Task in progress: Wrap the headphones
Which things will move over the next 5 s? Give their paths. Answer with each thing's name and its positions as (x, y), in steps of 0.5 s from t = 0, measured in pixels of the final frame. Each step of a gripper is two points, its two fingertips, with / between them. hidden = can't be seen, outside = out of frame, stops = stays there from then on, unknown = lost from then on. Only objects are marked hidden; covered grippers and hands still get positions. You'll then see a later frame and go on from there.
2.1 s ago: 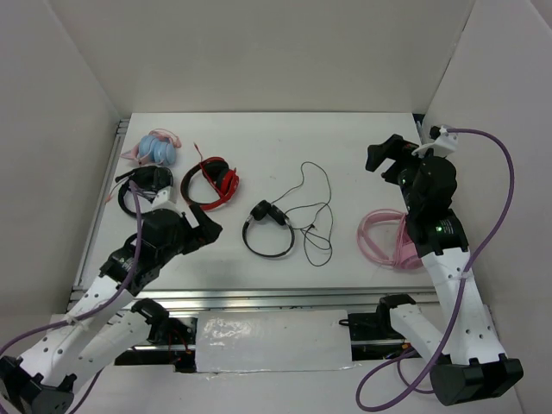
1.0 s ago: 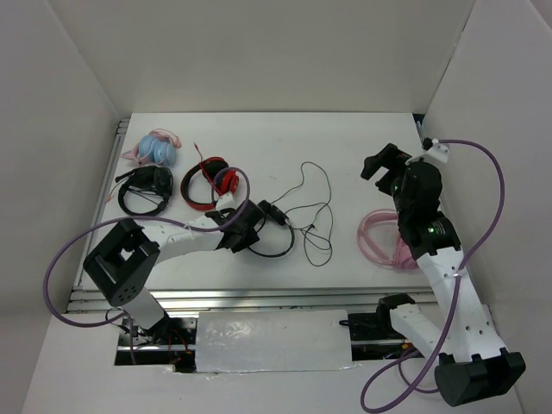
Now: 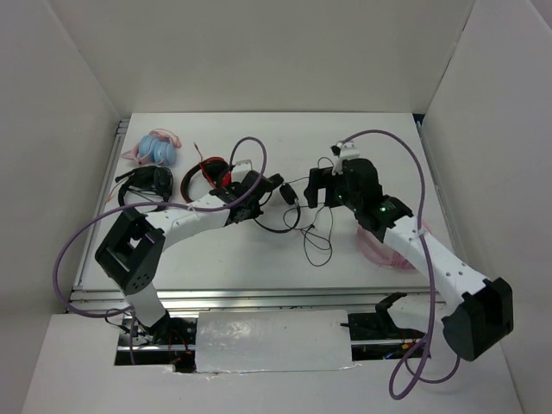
black wired headphones with silver sliders: (275, 204) (281, 197) (281, 190) (283, 179) (281, 174) (279, 169) (269, 139) (254, 94) (236, 49) (206, 39) (196, 62)
robot's left gripper: (250, 210)/(252, 210) (253, 196)/(255, 196) (254, 188)/(256, 188) (245, 182)/(274, 183) (241, 186)/(267, 183) (255, 176)/(256, 176) (242, 152)/(242, 152) (221, 85)/(221, 85) (203, 54)/(203, 54) (165, 37)/(165, 37) (167, 76)/(167, 76)
robot's right gripper: (305, 192)/(333, 186) (284, 191)/(311, 187) (295, 182)/(303, 182) (303, 169)/(311, 171) (305, 166)/(313, 169) (303, 163)/(311, 167) (287, 158)/(316, 166) (313, 173)/(342, 168) (278, 171)/(299, 165) (264, 168)/(269, 167) (293, 197)/(293, 197)

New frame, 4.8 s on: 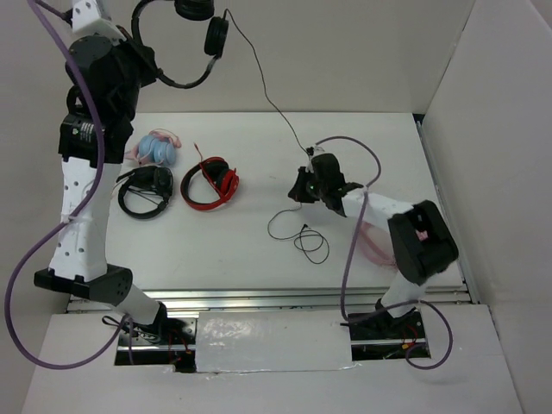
black wired headphones with silver sliders: (183, 36) (222, 105) (262, 168) (269, 208) (269, 198) (268, 187) (270, 180) (264, 126) (238, 58) (211, 35) (192, 57)
robot's left gripper: (151, 49)/(151, 49) (194, 110)/(194, 110) (238, 161)/(238, 161) (248, 190)/(248, 190) (247, 188)/(247, 188) (238, 177)/(238, 177) (241, 176)/(241, 176) (237, 128)/(237, 128) (212, 76)/(212, 76) (182, 44)/(182, 44) (163, 72)/(163, 72)
robot's right gripper: (289, 194)/(289, 194) (287, 188)/(287, 188) (286, 157)/(286, 157) (327, 118)/(327, 118) (341, 117)/(341, 117) (364, 105)/(364, 105) (339, 106)/(339, 106) (279, 158)/(279, 158) (218, 165)/(220, 163) (227, 230)/(227, 230) (238, 241)/(238, 241)

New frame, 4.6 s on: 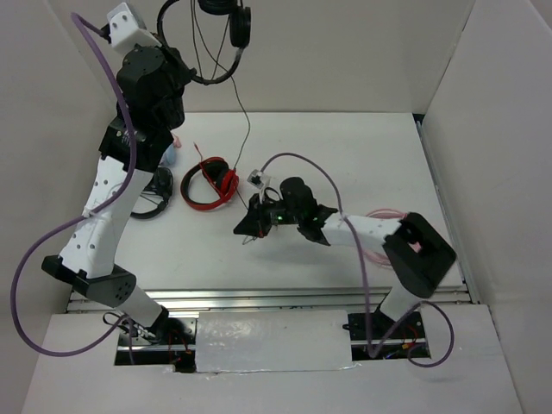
black wired headphones with silver sliders: (207, 33) (189, 62) (171, 91) (205, 153) (249, 184) (258, 212) (262, 215) (268, 236) (261, 239) (259, 231) (256, 216)
robot's left gripper: (174, 49)/(174, 49) (160, 78)/(160, 78) (144, 114)/(144, 114) (179, 167)/(179, 167) (221, 185)/(221, 185) (230, 206)/(230, 206) (237, 209)/(237, 209) (245, 231)/(245, 231) (234, 235)/(234, 235) (233, 227)/(233, 227) (227, 204)/(227, 204)
robot's right gripper: (233, 230)/(233, 230) (240, 249)/(240, 249) (243, 245)/(243, 245) (267, 160)/(267, 160) (258, 122)/(258, 122) (303, 95)/(303, 95) (322, 96)/(322, 96) (293, 69)/(293, 69) (327, 59)/(327, 59) (327, 95)/(327, 95) (333, 112)/(333, 112)

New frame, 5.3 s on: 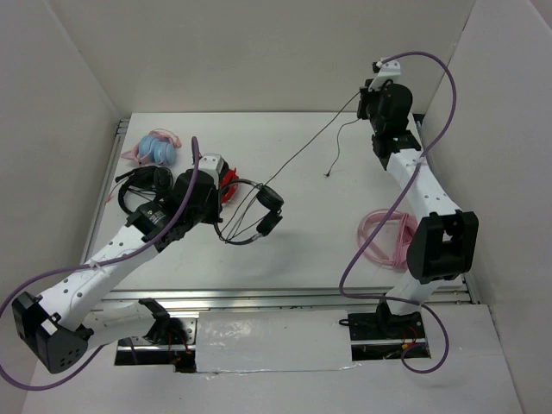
black wired headphones with silver sliders: (250, 211) (254, 216) (249, 168) (225, 106) (219, 91) (234, 141) (254, 187) (265, 200) (270, 189) (266, 164) (249, 132)
robot's left gripper: (221, 207)/(221, 207) (227, 208)/(227, 208) (217, 161)/(217, 161) (199, 109)/(199, 109) (191, 106)/(191, 106) (190, 142)/(190, 142) (225, 194)/(225, 194) (239, 202)/(239, 202) (245, 175)/(245, 175) (241, 152)/(241, 152) (225, 132)/(225, 132)
robot's right gripper: (362, 94)/(362, 94) (340, 93)/(340, 93) (305, 116)/(305, 116) (236, 175)/(236, 175) (229, 234)/(229, 234) (270, 186)/(270, 186) (285, 141)/(285, 141) (278, 149)/(278, 149) (261, 173)/(264, 169) (238, 180)/(240, 176) (231, 198)/(231, 198)

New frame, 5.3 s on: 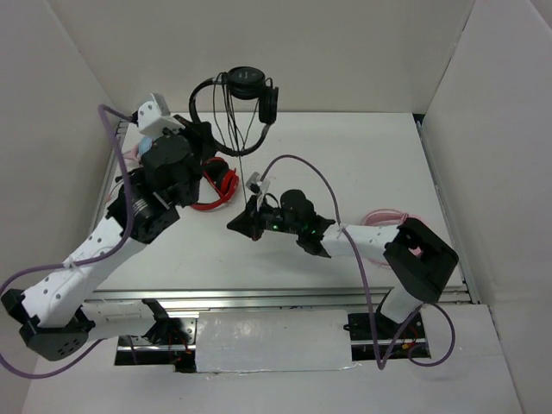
black wired headphones with silver sliders: (235, 108) (247, 130) (263, 176) (268, 215) (268, 233) (262, 232) (256, 235) (248, 240) (238, 245) (218, 229) (216, 229)
robot's left gripper: (208, 122)/(208, 122) (212, 136)/(212, 136) (235, 178)/(235, 178) (242, 212)/(242, 212) (244, 234)/(244, 234) (235, 230)/(235, 230) (231, 235)/(231, 235) (222, 243)/(222, 243) (210, 249)/(210, 249) (191, 238)/(191, 238) (170, 241)/(197, 234)
robot's right gripper: (227, 225)/(227, 225) (244, 229)/(244, 229) (268, 180)/(268, 180) (271, 186)/(271, 186) (275, 203)/(275, 203) (278, 203)/(279, 201) (274, 195)/(281, 185) (267, 169)/(285, 154) (255, 182)/(275, 170) (262, 188)/(286, 176) (262, 186)/(286, 173)

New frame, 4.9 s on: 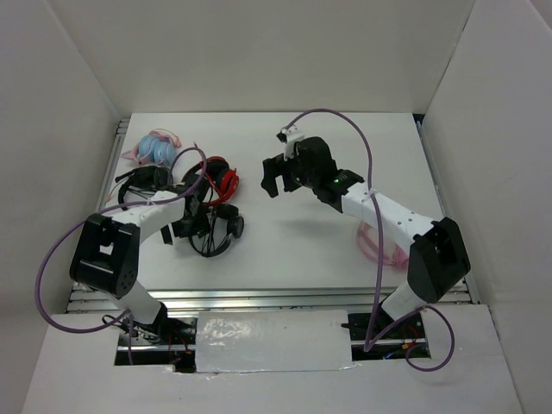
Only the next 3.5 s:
robot's left gripper: (172, 243)/(198, 236) (161, 240)/(188, 230) (161, 227)/(185, 213) (181, 237)/(184, 235) (199, 213)/(199, 213) (209, 212)/(209, 212) (202, 218)/(218, 215) (190, 202)/(218, 196)
robot's right gripper: (262, 184)/(285, 172) (262, 188)/(285, 175) (262, 188)/(285, 175) (262, 189)/(285, 175) (259, 192)/(282, 177) (259, 195)/(281, 179) (257, 197)/(280, 181) (260, 184)/(285, 171)

